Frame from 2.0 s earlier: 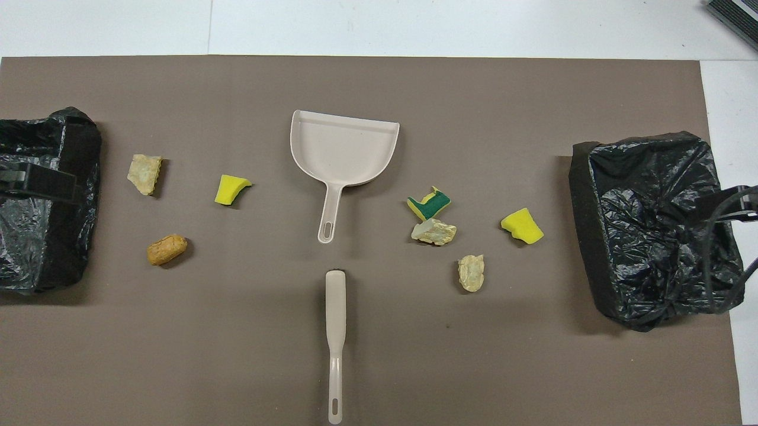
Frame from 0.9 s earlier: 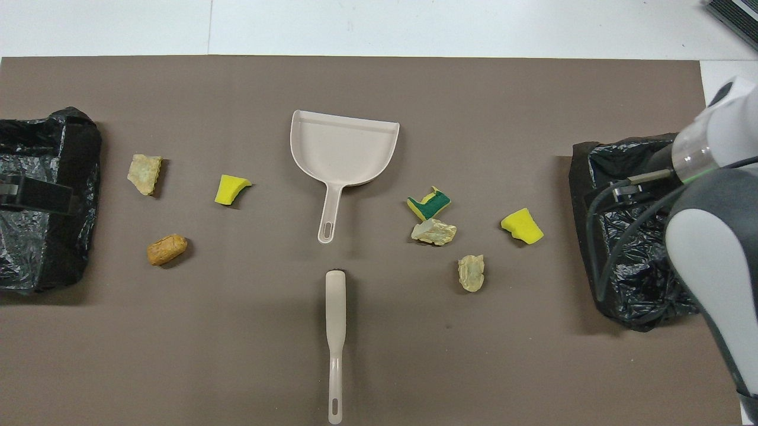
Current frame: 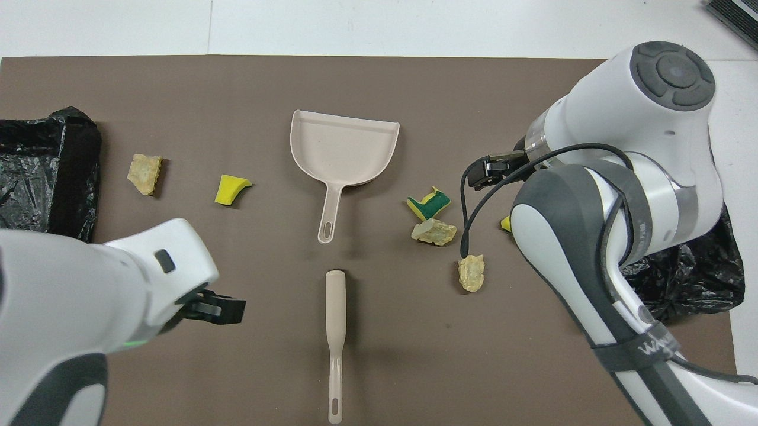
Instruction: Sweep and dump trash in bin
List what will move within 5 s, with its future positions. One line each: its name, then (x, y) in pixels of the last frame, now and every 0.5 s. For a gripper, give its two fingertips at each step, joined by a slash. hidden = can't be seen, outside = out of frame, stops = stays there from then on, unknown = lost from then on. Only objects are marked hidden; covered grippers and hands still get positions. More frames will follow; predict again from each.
beige hand brush: (335, 343) (335, 343) (335, 343) (335, 343) (332, 340) (304, 315) (231, 256) (224, 217) (220, 225) (173, 236) (150, 207)
small yellow sponge piece: (232, 189) (232, 189) (232, 189) (232, 189) (232, 189) (232, 189) (232, 189) (231, 184) hidden (163, 222) (167, 221)
robot's left gripper: (233, 305)/(170, 292) (305, 336)/(249, 326) (346, 372)/(297, 365) (357, 384)/(317, 380) (340, 381)/(327, 380) (312, 357)/(298, 357) (209, 297)/(195, 297) (235, 248)/(223, 247) (223, 260)/(210, 260) (179, 273)/(165, 275) (149, 250)/(134, 249)
robot's right gripper: (528, 179)/(477, 183) (528, 178)/(477, 182) (528, 178)/(478, 181) (529, 178)/(479, 181) (530, 179)/(480, 182) (524, 180)/(474, 183) (480, 186)/(429, 185) (395, 222)/(347, 217) (371, 209)/(326, 203) (360, 211)/(316, 208) (348, 210)/(330, 210)

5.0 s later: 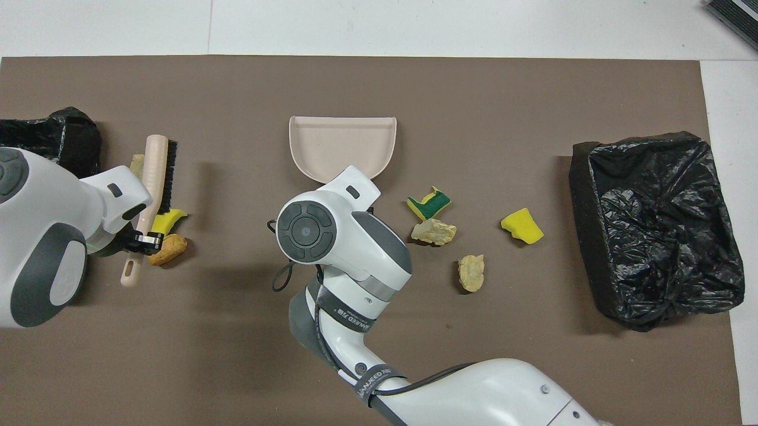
beige dustpan: (342, 160) (342, 159) (347, 153) (365, 163) (371, 207) (357, 226) (355, 227) (355, 227) (355, 227) (354, 227) (349, 226)
beige hand brush: (149, 206) (119, 161) (129, 174) (150, 194) (133, 204) (114, 256) (154, 259) (228, 258) (273, 259) (276, 253) (253, 237)
flat beige food scrap: (144, 174) (144, 174) (144, 179) (166, 200) (185, 202) (186, 202) (186, 202) (256, 199) (295, 198) (299, 197) (291, 200)
small yellow sponge piece: (167, 221) (167, 221) (169, 222) (175, 226) (189, 236) (189, 237) (196, 232) (262, 230) (303, 232) (345, 244) (347, 246)
orange-brown nugget: (167, 250) (167, 250) (167, 250) (167, 251) (167, 252) (167, 252) (191, 251) (261, 259) (304, 264) (311, 266) (302, 265)
robot's left gripper: (148, 248)/(133, 247) (107, 201)/(93, 197) (109, 215)/(96, 211) (141, 232)/(129, 227) (131, 245)/(116, 243) (116, 296)/(101, 299) (160, 296)/(146, 298) (237, 293)/(224, 293) (281, 302)/(268, 300) (279, 292)/(265, 290) (253, 274)/(239, 273)
robot's right gripper: (347, 210)/(331, 210) (347, 209)/(333, 209) (368, 197)/(353, 199) (416, 191)/(404, 201) (425, 204)/(422, 219) (409, 209)/(410, 225) stops

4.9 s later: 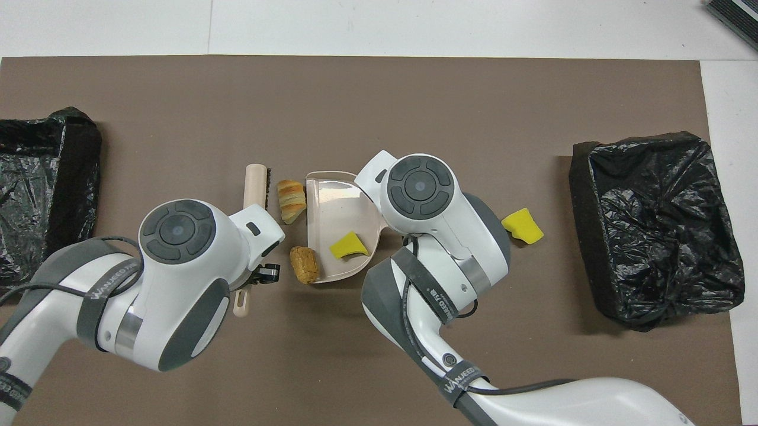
beige dustpan: (351, 226) (340, 221) (340, 221) (343, 221) (343, 221) (343, 221) (345, 221) (358, 212) (407, 194) (511, 183) (637, 191)
beige hand brush: (252, 237) (263, 238) (317, 262) (283, 287) (268, 306) (286, 290) (312, 286) (315, 291) (312, 320) (342, 370) (339, 368)
flat beige food scrap: (291, 200) (286, 196) (305, 201) (316, 194) (323, 194) (324, 194) (325, 193) (336, 184) (383, 166) (478, 155) (605, 166)
small yellow sponge piece: (348, 246) (341, 241) (351, 238) (356, 240) (356, 240) (356, 240) (359, 239) (373, 231) (422, 214) (524, 201) (650, 214)
orange-brown nugget: (304, 264) (282, 271) hidden hidden (282, 269) (295, 254) (323, 240) (349, 229) (398, 215) (499, 205) (626, 216)
robot's left gripper: (254, 277)/(240, 276) (265, 274)/(253, 274) (315, 301)/(302, 298) (286, 326)/(272, 324) (283, 344)/(270, 349) (313, 318)/(303, 326) (342, 315)/(330, 320) (328, 323)/(315, 325) (314, 364)/(300, 365) (350, 409)/(337, 410) (347, 407)/(332, 408)
robot's right gripper: (406, 209)/(407, 224) (402, 209)/(402, 224) (402, 209)/(403, 224) (405, 208)/(406, 222) (406, 208)/(406, 223) (406, 208)/(407, 222) (406, 208)/(407, 222) (420, 199)/(421, 213) (464, 179)/(465, 195) (580, 161)/(583, 177) (715, 171)/(718, 187)

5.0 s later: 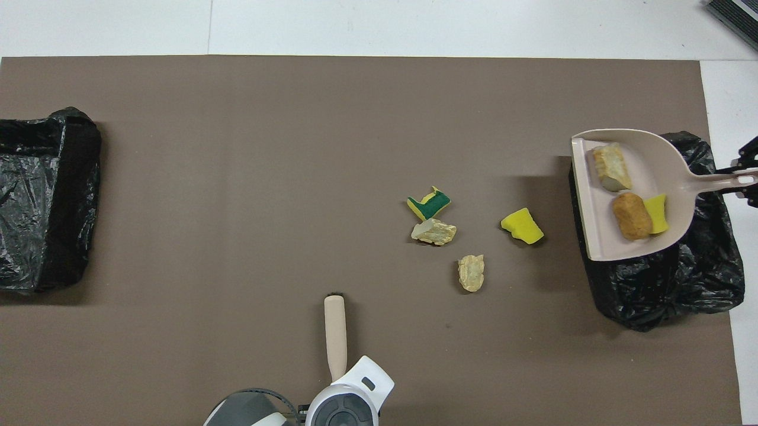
beige dustpan: (642, 192) (699, 223) (725, 233) (749, 226) (743, 210) (681, 203) (544, 185) (417, 179) (363, 163) (331, 176) (326, 179)
flat beige food scrap: (610, 167) (661, 197) (671, 209) (666, 210) (666, 211) hidden (666, 211) stops
small yellow sponge piece: (655, 214) (714, 242) (731, 242) (715, 231) (696, 234) hidden hidden (696, 234) stops
orange-brown nugget: (631, 217) (688, 246) (692, 251) (646, 249) (641, 246) stops
robot's left gripper: (347, 406)/(331, 408) (353, 373)/(306, 370) (274, 287)/(222, 279) (133, 229)/(64, 216) (89, 206)/(14, 194) (66, 203)/outside (62, 205)/outside (57, 207)/outside stops
robot's right gripper: (719, 172)/(721, 188) outside outside outside outside outside (625, 178)/(624, 197) (479, 198)/(472, 214) (410, 205)/(397, 214) (347, 231)/(333, 234) (358, 216)/(314, 219)

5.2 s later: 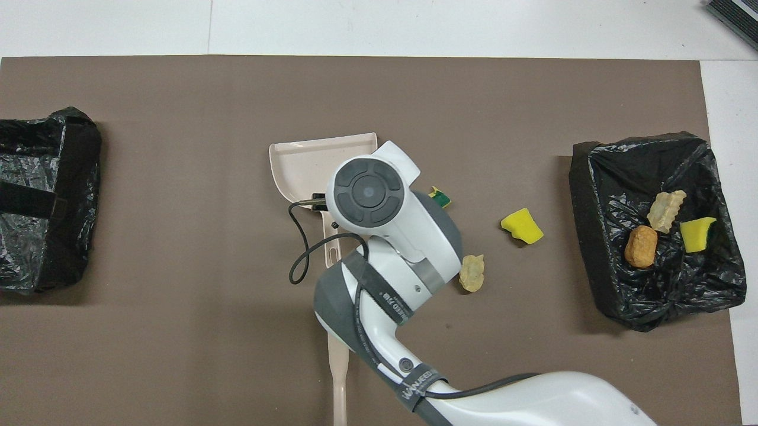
beige dustpan: (326, 179) (326, 179) (326, 179) (326, 179) (326, 179) (326, 179) (326, 179) (331, 178) (336, 182) (346, 203) (367, 230)
beige hand brush: (338, 368) (338, 368) (338, 368) (338, 368) (338, 368) (338, 368) (348, 365) (387, 354) (438, 329) (481, 282) (510, 250)
robot's left gripper: (56, 208)/outside (55, 208)/outside (94, 197)/(20, 184) (270, 194)/(213, 188) (342, 226)/(295, 222) (350, 238)/(306, 234) (360, 245)/(321, 242) (348, 242)/(332, 241) (317, 235)/(300, 230) (291, 240)/(283, 225) (298, 244)/(296, 227)
robot's right gripper: (377, 204)/(330, 204) (423, 214)/(374, 211) (386, 314)/(335, 317) (362, 375)/(319, 376) (353, 387)/(321, 388) (354, 408)/(328, 409) (352, 407)/(340, 407) (395, 394)/(382, 394) (452, 373)/(439, 374) (497, 320)/(483, 321) (514, 296)/(501, 297)

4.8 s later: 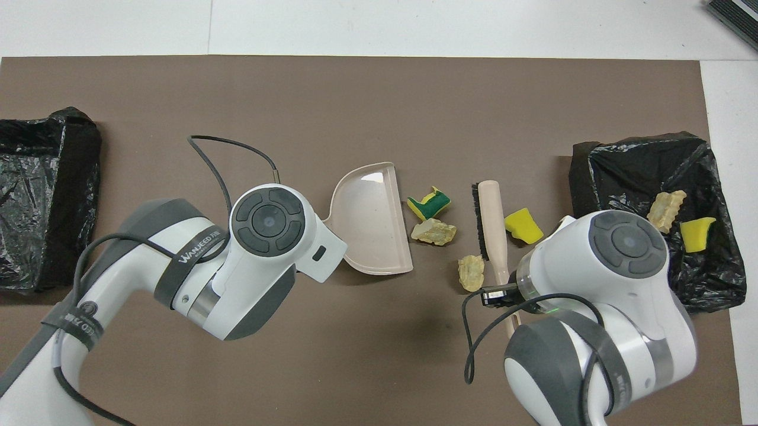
beige dustpan: (361, 222) (375, 241) (375, 244) (375, 241) (374, 240) (374, 240) (374, 246) (380, 259) (393, 271) (391, 274) (386, 277)
beige hand brush: (497, 257) (529, 241) (557, 232) (543, 235) (500, 243) (446, 259) (423, 264) (465, 259) (515, 277) (487, 300) (423, 316)
green and yellow sponge piece: (429, 204) (437, 204) (437, 202) (437, 202) (437, 203) (409, 212) (384, 223) (387, 234) (397, 246) (394, 248) (391, 244)
pale crumpled food scrap: (434, 232) (438, 234) (439, 234) (439, 234) (432, 234) (395, 244) (366, 256) (370, 268) (382, 279) (380, 281) (368, 279)
oval beige food scrap: (471, 272) (471, 272) (471, 272) (471, 272) (471, 272) hidden hidden (471, 272) (471, 272) (459, 278) (399, 301)
yellow sponge piece: (522, 226) (522, 226) (522, 226) (514, 224) (476, 233) (421, 246) (391, 255) (396, 265) (409, 277) (404, 279) (385, 276)
robot's left gripper: (294, 240)/(291, 223) (303, 251)/(302, 235) (303, 257)/(301, 241) (302, 258)/(300, 242) (302, 258)/(300, 242) (302, 259)/(300, 243) (302, 260)/(300, 244) (304, 266)/(303, 250) (321, 288)/(319, 272) (317, 294)/(314, 278) (313, 297)/(310, 281)
robot's right gripper: (510, 299)/(497, 301) (540, 283)/(527, 285) (573, 268)/(560, 271) (568, 267)/(557, 271) (517, 277)/(506, 280) (459, 297)/(448, 299) (420, 307)/(408, 309) (484, 293)/(472, 296) (532, 311)/(520, 312) (503, 338)/(491, 341) (430, 356)/(419, 358)

